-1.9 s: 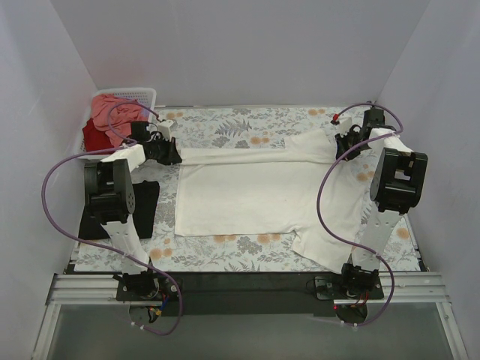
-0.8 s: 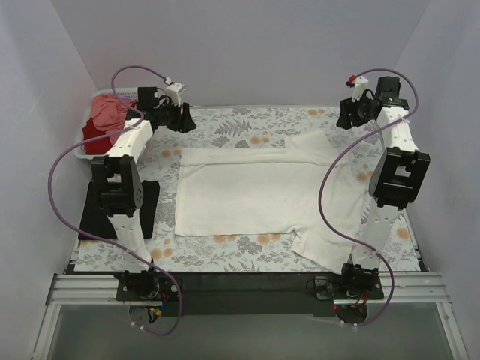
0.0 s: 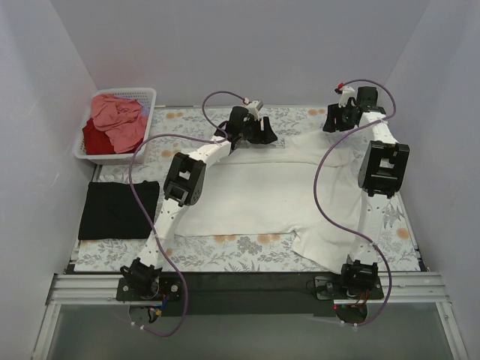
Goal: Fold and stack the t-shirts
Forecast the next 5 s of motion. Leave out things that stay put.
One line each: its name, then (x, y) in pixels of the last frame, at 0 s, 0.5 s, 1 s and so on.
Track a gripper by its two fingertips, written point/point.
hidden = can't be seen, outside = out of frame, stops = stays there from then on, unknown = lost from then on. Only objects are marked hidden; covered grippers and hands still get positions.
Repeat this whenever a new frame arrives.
robot's left gripper: (266, 137)/(277, 138) (277, 138)/(287, 140) (283, 140)/(289, 141) (285, 140)/(286, 141) (281, 146)/(282, 146) (255, 125)/(265, 128) (229, 143)/(239, 144) (218, 157)/(229, 159) (215, 161)/(226, 163) (203, 159)/(212, 161) (191, 160)/(199, 161)
robot's right gripper: (324, 129)/(335, 127) (320, 135)/(330, 133) (316, 133)/(322, 131) (317, 134)/(317, 134) (318, 133)/(318, 133) (316, 151)/(316, 151) (319, 173)/(319, 173) (321, 191)/(321, 191) (320, 203)/(322, 199) (315, 178)/(318, 173) (303, 179)/(307, 176)

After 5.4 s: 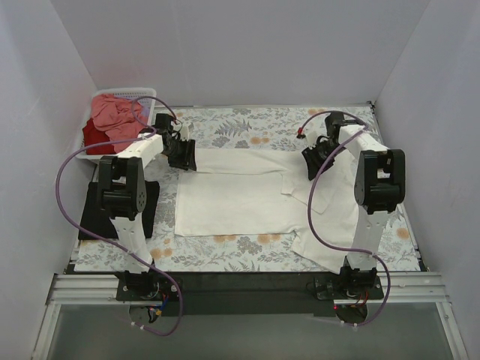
white t-shirt: (276, 199) (276, 199) (275, 191) (273, 180) stops
robot's left gripper: (188, 169)/(196, 169) (189, 155)/(197, 155) (187, 154)/(196, 153) (186, 138)/(199, 137) (183, 146)/(196, 150) (183, 177)/(195, 181) (182, 184)/(194, 188) (182, 197)/(186, 205) (181, 207)/(182, 215) (179, 210)/(179, 214) (179, 212)/(179, 214)
robot's right gripper: (310, 179)/(314, 175) (336, 156)/(341, 154) (339, 157)/(343, 155) (329, 143)/(341, 137) (339, 162)/(347, 153) (338, 220)/(342, 212) (338, 224)/(342, 217) (340, 220)/(340, 220) stops

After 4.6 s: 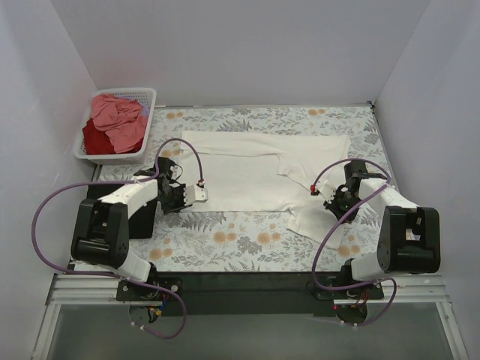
white t-shirt: (273, 178) (273, 179) (271, 179) (270, 174) (268, 169) (268, 167) (268, 165) stops
robot's left gripper: (179, 210)/(179, 212) (178, 212)/(179, 214) (176, 202)/(176, 203) (176, 186)/(176, 187) (178, 173)/(178, 175) (179, 169)/(180, 170) (176, 164)/(176, 165) (177, 163)/(177, 164) (177, 163)/(178, 164) (176, 166)/(177, 167) (173, 163)/(177, 168)
robot's right gripper: (341, 222)/(341, 222) (342, 219)/(342, 219) (343, 206)/(343, 206) (343, 189)/(343, 189) (342, 173)/(342, 173) (341, 163)/(341, 163) (340, 160)/(340, 160) (339, 161)/(339, 161) (338, 160)/(338, 160) (337, 156)/(337, 156) (335, 157)/(338, 151)

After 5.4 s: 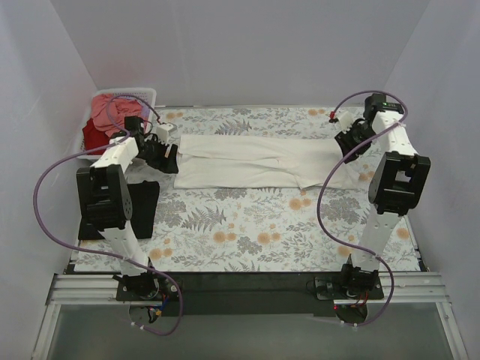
white t-shirt: (268, 163) (268, 163) (268, 163) (268, 165) (267, 172) (266, 177) stops
robot's left gripper: (168, 166)/(179, 171) (170, 178)/(183, 179) (173, 184)/(183, 184) (177, 190)/(178, 190) (171, 191)/(172, 191) (169, 194)/(177, 194) (245, 185)/(254, 190) (282, 214)/(294, 216) (290, 213)/(302, 213) (299, 207)/(308, 204) (302, 207)/(308, 205)
robot's right gripper: (345, 162)/(351, 157) (345, 181)/(353, 177) (343, 188)/(349, 186) (351, 189)/(351, 189) (359, 194)/(359, 194) (353, 204)/(360, 201) (345, 188)/(352, 187) (343, 195)/(351, 195) (343, 198)/(348, 198) stops

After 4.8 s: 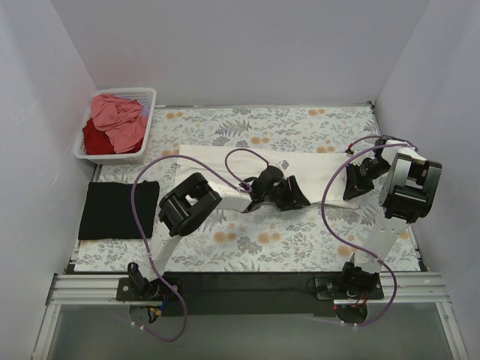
robot's left gripper: (302, 207)/(309, 204) (303, 208)/(305, 207) (301, 207)/(302, 206) (300, 202)/(301, 202) (298, 179)/(299, 179) (290, 172)/(291, 171) (288, 170)/(289, 169) (283, 181)/(284, 180) (282, 186)/(287, 184) (257, 166)/(266, 167) (214, 178)/(221, 182)
robot's right gripper: (345, 199)/(346, 199) (344, 195)/(345, 195) (344, 193)/(344, 193) (343, 186)/(343, 186) (343, 167)/(343, 167) (337, 157)/(337, 157) (335, 157)/(335, 157) (335, 175)/(335, 175) (335, 184)/(340, 184) (337, 171)/(339, 170) (335, 185)/(336, 185)

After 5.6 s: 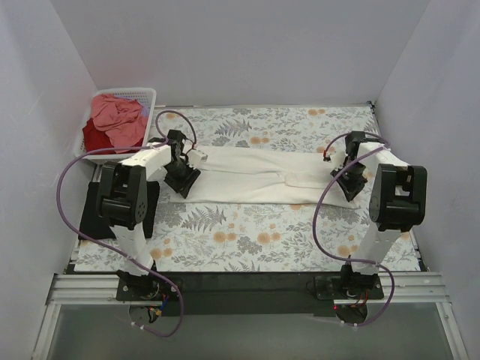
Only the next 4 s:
white t-shirt: (265, 177) (267, 169) (264, 165) (263, 164) (259, 176) (255, 186) (252, 186) (244, 186) (246, 189)
robot's left gripper: (179, 192)/(187, 197) (176, 195)/(182, 202) (199, 203)/(205, 209) (197, 169)/(203, 175) (193, 201)/(197, 207) (231, 209)/(235, 216) (212, 168)/(218, 171) (206, 196)/(211, 200) (217, 212)/(220, 216)
robot's right gripper: (349, 200)/(350, 199) (353, 179)/(354, 178) (352, 138)/(353, 137) (355, 122)/(357, 121) (344, 146)/(346, 145) (326, 148)/(327, 148) (306, 153)/(306, 153) (284, 137)/(284, 137) (285, 124)/(285, 124)

